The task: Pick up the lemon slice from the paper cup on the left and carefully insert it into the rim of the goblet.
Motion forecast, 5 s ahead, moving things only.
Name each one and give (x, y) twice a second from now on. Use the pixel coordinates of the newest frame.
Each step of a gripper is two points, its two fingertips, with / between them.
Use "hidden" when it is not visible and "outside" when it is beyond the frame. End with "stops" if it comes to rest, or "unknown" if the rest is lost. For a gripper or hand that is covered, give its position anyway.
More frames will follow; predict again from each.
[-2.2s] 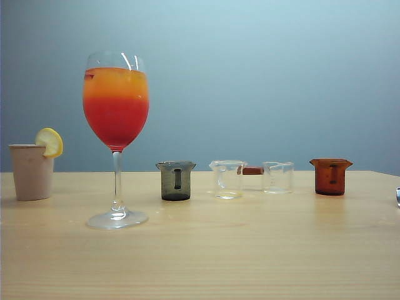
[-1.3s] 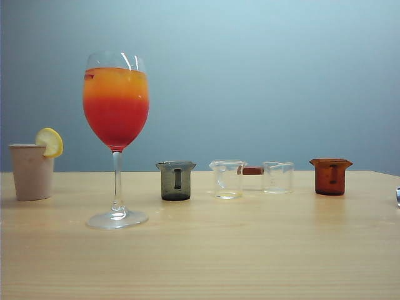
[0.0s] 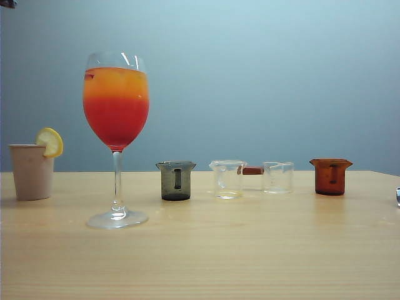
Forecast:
left gripper: (13, 6)/(15, 4) (18, 27)/(20, 26) (24, 52)/(26, 51) (27, 74)/(29, 73) (40, 92)/(43, 91) (43, 80)/(45, 78) (41, 102)/(44, 101) (45, 120)/(48, 118) (45, 129)/(49, 128) (46, 138)/(49, 136) (48, 143)/(50, 141)

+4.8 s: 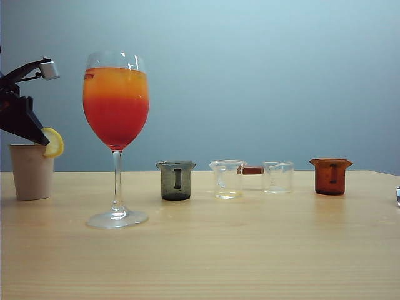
lemon slice: (49, 142) (51, 142) (54, 138) (56, 126) (73, 93) (92, 49) (98, 19) (102, 13) (101, 22) (99, 34) (99, 51)
left gripper: (47, 143)/(50, 141) (49, 142)/(51, 140) (52, 137)/(53, 136) (54, 125)/(56, 124) (72, 92)/(73, 91) (91, 49)/(92, 48) (96, 16)/(95, 17) (98, 8)/(96, 10) (98, 18)/(95, 19) (97, 30)/(94, 32) (96, 48)/(93, 49)

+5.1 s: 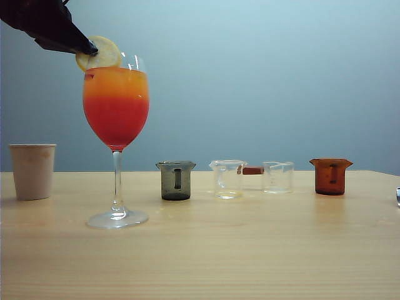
left gripper: (96, 52)/(93, 53) (94, 56)/(92, 57) (93, 58)/(91, 59) (94, 58)/(91, 60) (95, 58)/(91, 60) (94, 57)/(86, 60) (94, 54)/(82, 58) (90, 36)/(80, 38) (88, 26)/(79, 25) outside outside

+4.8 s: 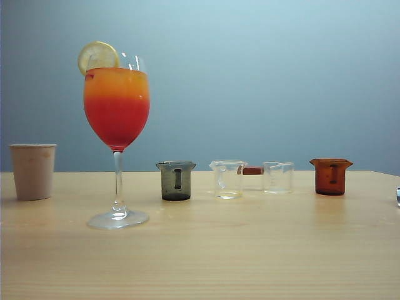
left gripper: outside outside (77, 24)/(73, 26) (73, 18)/(69, 20) (52, 14)/(49, 17) (59, 16)/(56, 19) (21, 16)/(17, 19) outside outside outside outside

